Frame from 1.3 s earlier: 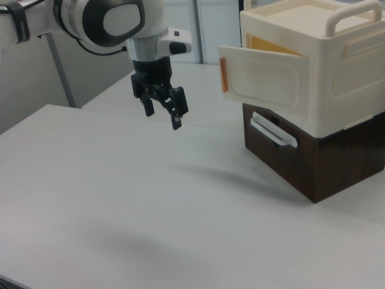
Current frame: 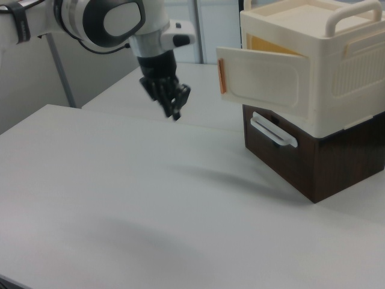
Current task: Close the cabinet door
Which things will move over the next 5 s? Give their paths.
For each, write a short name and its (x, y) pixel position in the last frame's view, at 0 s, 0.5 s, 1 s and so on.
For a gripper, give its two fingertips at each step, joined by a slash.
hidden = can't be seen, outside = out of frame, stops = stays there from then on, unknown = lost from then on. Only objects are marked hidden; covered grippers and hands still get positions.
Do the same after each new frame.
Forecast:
cream cabinet door with orange handle: (262, 82) (262, 82) (267, 80) (273, 76) (274, 76) stops
gripper: (180, 117)/(172, 115) (212, 95)/(212, 95) (240, 74)/(239, 74) (250, 60)/(250, 60) (253, 50)/(251, 49) (254, 51)/(253, 50) (257, 53)/(255, 53) (260, 55)/(259, 55) (261, 54)/(259, 53) (223, 90)/(221, 89) (160, 121)/(146, 114)

